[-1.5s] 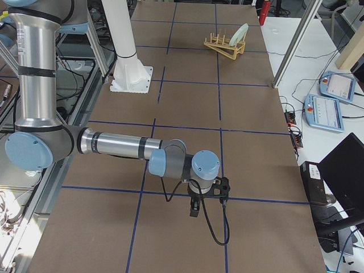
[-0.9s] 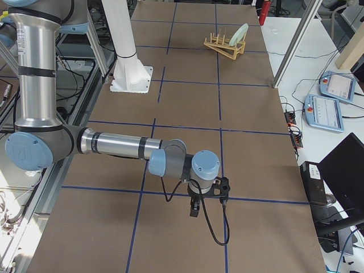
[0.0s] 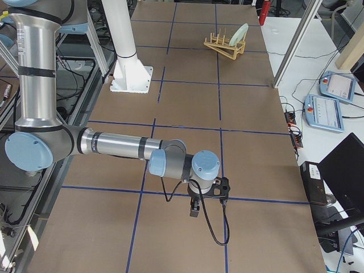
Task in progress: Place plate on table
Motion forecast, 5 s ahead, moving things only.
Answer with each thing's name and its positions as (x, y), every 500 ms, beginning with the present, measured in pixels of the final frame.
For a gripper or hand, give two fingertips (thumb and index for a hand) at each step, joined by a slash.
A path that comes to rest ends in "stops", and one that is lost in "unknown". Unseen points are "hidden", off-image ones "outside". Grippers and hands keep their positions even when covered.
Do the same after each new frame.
green-handled reacher tool: hidden hidden (17, 195) (28, 180) (47, 154) (66, 136) (84, 119) (89, 115) (89, 115) (87, 114) (85, 113)
right gripper: outside outside (227, 10)/(231, 6) (228, 15)/(233, 12) (230, 26)/(236, 21) (235, 25)/(241, 20) (240, 25)/(245, 19) (241, 25)/(246, 20) (242, 26)/(246, 21) stops
human hand: outside outside outside outside outside outside (77, 93)/(75, 101) (78, 92)/(76, 100) (78, 91)/(76, 98) (70, 88)/(69, 95) (63, 85)/(62, 92)

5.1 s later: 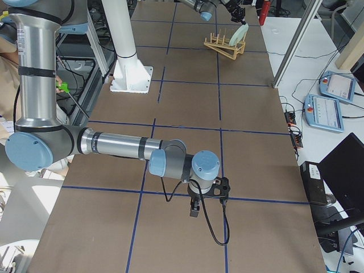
pale green plate: (239, 35) (237, 27) (235, 21) (226, 35) (217, 47) (207, 49) (201, 55) (197, 60) stops
right gripper: (243, 25)/(245, 23) (242, 16)/(244, 15) (240, 10)/(242, 9) (231, 27)/(233, 26) (222, 41)/(224, 40) (212, 49)/(213, 47) (206, 55)/(208, 53) (202, 61)/(203, 59) (205, 52)/(206, 49) (215, 28)/(216, 26) outside
human hand: (61, 84)/(60, 91) outside outside outside outside (63, 78)/(63, 86) (68, 76)/(67, 86) (73, 74)/(71, 87) (73, 75)/(73, 89) outside outside

